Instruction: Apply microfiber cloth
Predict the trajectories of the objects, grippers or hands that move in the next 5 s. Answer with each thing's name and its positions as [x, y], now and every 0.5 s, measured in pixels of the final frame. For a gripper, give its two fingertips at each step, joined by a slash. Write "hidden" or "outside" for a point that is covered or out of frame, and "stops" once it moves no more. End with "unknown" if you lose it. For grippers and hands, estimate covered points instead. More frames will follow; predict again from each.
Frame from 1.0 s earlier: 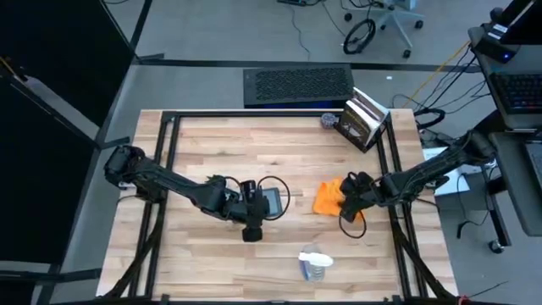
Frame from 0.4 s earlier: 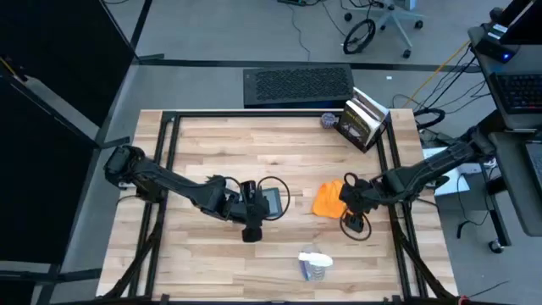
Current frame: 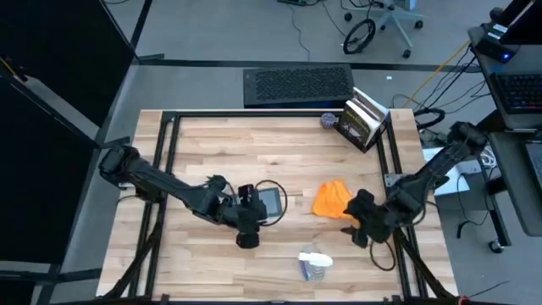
left gripper: [252, 220]/[250, 197] [253, 190]/[253, 176] [236, 175]/[236, 173] [233, 176]/[233, 174] [231, 181]/[231, 179] [228, 184]/[228, 182] [221, 183]/[221, 181] [215, 174]/[215, 173] stops
right gripper: [340, 230]/[343, 212] [340, 202]/[340, 189] [349, 180]/[349, 177] [348, 177]/[348, 174] [343, 179]/[343, 176] [339, 181]/[339, 178] stops

